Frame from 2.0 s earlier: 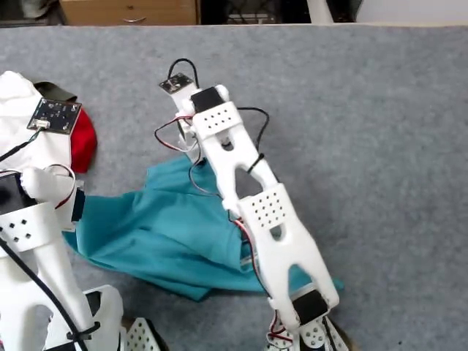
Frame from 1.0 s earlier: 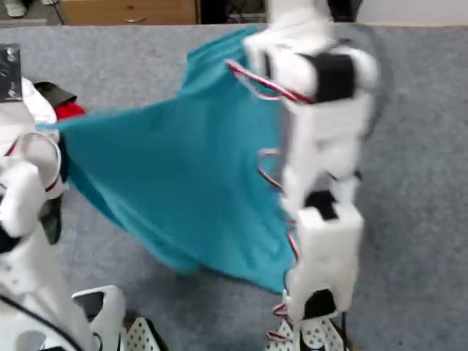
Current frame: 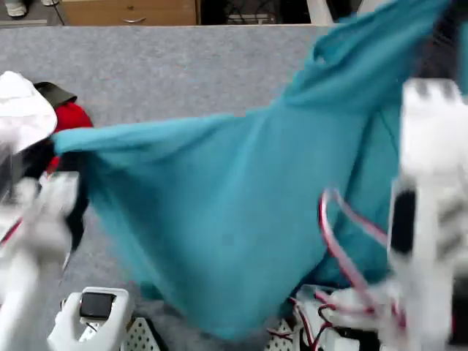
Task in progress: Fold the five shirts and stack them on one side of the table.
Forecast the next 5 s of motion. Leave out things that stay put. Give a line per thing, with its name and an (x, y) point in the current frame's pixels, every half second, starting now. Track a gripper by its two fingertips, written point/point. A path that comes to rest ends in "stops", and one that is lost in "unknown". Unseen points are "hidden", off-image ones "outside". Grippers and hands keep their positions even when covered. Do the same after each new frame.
teal T-shirt: (267, 179) (212, 132) (215, 139) (241, 136) (270, 134) (249, 165) (223, 143) (227, 174) (225, 179) (224, 184) (223, 187)
left gripper: (73, 142)/(61, 144) (100, 60)/(89, 61) (114, 77)/(104, 79) (95, 102)/(82, 104) (67, 123)/(52, 124) (97, 108)/(83, 110) (132, 76)/(121, 77) (136, 143)/(127, 145) (131, 166)/(121, 168) (125, 190)/(116, 191) (126, 188)/(115, 189)
right gripper: (448, 7)/(464, 10) (307, 10)/(319, 7) (310, 13)/(322, 10) (361, 13)/(378, 14) (417, 9)/(439, 14) (367, 1)/(385, 1) (306, 10)/(317, 7) (302, 86)/(313, 83) (305, 145)/(315, 141) (307, 205)/(317, 199) (302, 212)/(312, 206)

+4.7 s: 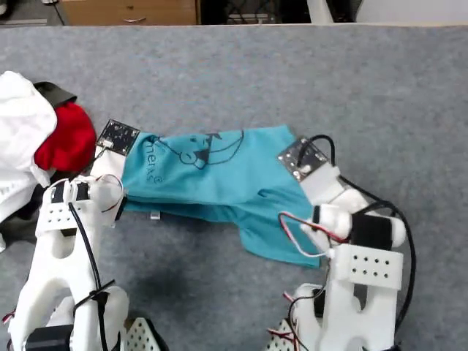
left gripper: (123, 199)/(114, 200) (128, 180)/(116, 182) (133, 161)/(117, 163) (137, 142)/(118, 145) (122, 139)/(110, 142) (113, 120)/(97, 125) (121, 128)/(104, 131) (131, 161)/(119, 162) (132, 166)/(120, 168) (130, 153)/(118, 156) (129, 143)/(116, 146)
right gripper: (309, 228)/(317, 222) (298, 201)/(309, 196) (288, 175)/(300, 170) (278, 148)/(291, 143) (291, 143)/(301, 140) (304, 139)/(318, 134) (285, 173)/(299, 165) (260, 216)/(272, 207) (270, 217)/(282, 208) (296, 197)/(309, 187) (302, 156)/(315, 148)

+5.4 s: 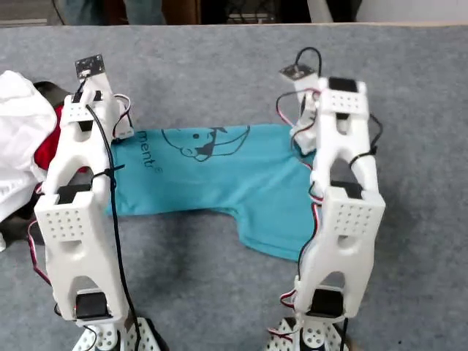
teal T-shirt: (219, 181) (219, 181) (219, 181) (219, 181) (219, 180) (216, 173) (213, 168) stops
left gripper: (126, 140)/(114, 143) (126, 130)/(110, 133) (124, 154)/(109, 157) (126, 184)/(113, 187) (127, 187)/(114, 190) (127, 187)/(114, 190) (128, 192)/(115, 195) (123, 187)/(109, 191) (114, 172)/(97, 178) (115, 163)/(96, 169) (118, 168)/(107, 167)
right gripper: (303, 156)/(313, 151) (310, 152)/(323, 145) (293, 204)/(304, 193) (269, 253)/(275, 240) (268, 246)/(272, 238) (275, 196)/(280, 189) (259, 162)/(267, 155) (270, 146)/(284, 136) (306, 147)/(321, 136) (327, 137)/(344, 127) (338, 119)/(355, 110)

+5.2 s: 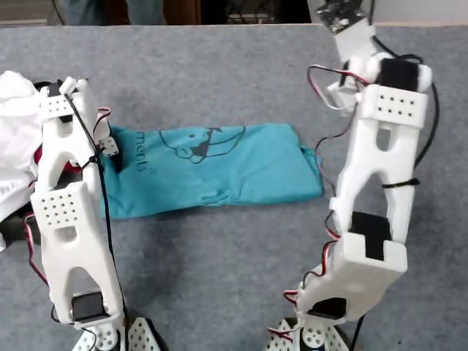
teal T-shirt: (211, 168) (222, 166) (233, 164) (242, 164) (251, 164) (260, 165) (260, 165) (261, 166) (273, 168) (279, 168) (279, 168)
left gripper: (119, 170)/(111, 167) (173, 157)/(165, 155) (227, 144)/(218, 143) (210, 117)/(196, 117) (193, 91)/(174, 92) (175, 64)/(152, 66) (138, 144)/(119, 150) (117, 200)/(100, 207) (118, 212)/(102, 218) (145, 168)/(130, 173) (230, 155)/(218, 155)
right gripper: (342, 111)/(360, 102) (400, 121)/(414, 112) (458, 130)/(467, 121) (428, 131)/(440, 123) (398, 132)/(413, 124) (369, 133)/(386, 126) (303, 143)/(319, 135) (266, 152)/(279, 144) (290, 158)/(299, 153) (307, 140)/(321, 133) (323, 160)/(336, 153)

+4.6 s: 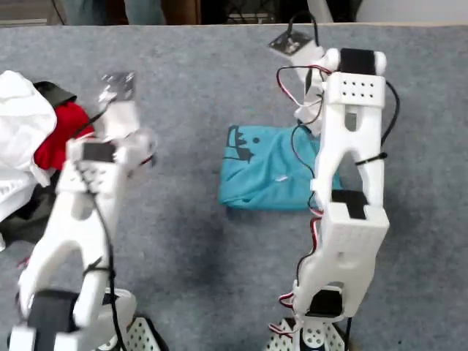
teal T-shirt: (279, 168) (279, 168) (275, 169) (274, 171) (274, 174) (277, 179) (277, 182) stops
left gripper: (152, 157)/(137, 162) (250, 155)/(238, 154) (234, 143)/(224, 141) (215, 135)/(204, 135) (193, 132)/(182, 133) (177, 138)/(165, 141) (175, 151)/(162, 154) (183, 156)/(170, 159) (206, 152)/(193, 153) (228, 148)/(216, 148) (213, 122)/(198, 123)
right gripper: (309, 135)/(325, 127) (326, 167)/(339, 159) (338, 191)/(351, 186) (331, 193)/(343, 188) (312, 178)/(323, 174) (312, 173)/(322, 168) (316, 206)/(326, 201) (319, 224)/(329, 218) (329, 210)/(340, 205) (340, 195)/(352, 191) (339, 179)/(353, 175)

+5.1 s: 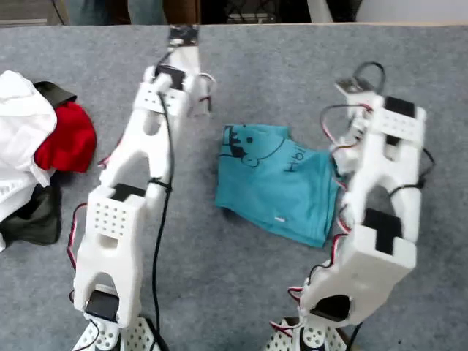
teal T-shirt: (276, 183) (276, 183) (270, 175) (264, 167) (258, 159) (237, 165) (225, 167) (223, 167) (223, 167) (221, 167) (217, 168)
left gripper: (208, 116)/(192, 117) (180, 121)/(165, 124) (150, 120)/(136, 124) (119, 118)/(106, 123) (89, 117)/(76, 123) (40, 135)/(28, 141) (44, 137)/(31, 145) (122, 118)/(103, 133) (167, 115)/(147, 139) (166, 126)/(150, 147) (155, 137)/(142, 152)
right gripper: (338, 175)/(352, 171) (317, 164)/(328, 159) (286, 146)/(296, 142) (255, 129)/(265, 124) (224, 111)/(234, 107) (148, 149)/(157, 141) (169, 129)/(183, 119) (288, 95)/(306, 87) (343, 125)/(359, 121) (333, 123)/(349, 117) (333, 123)/(349, 117)

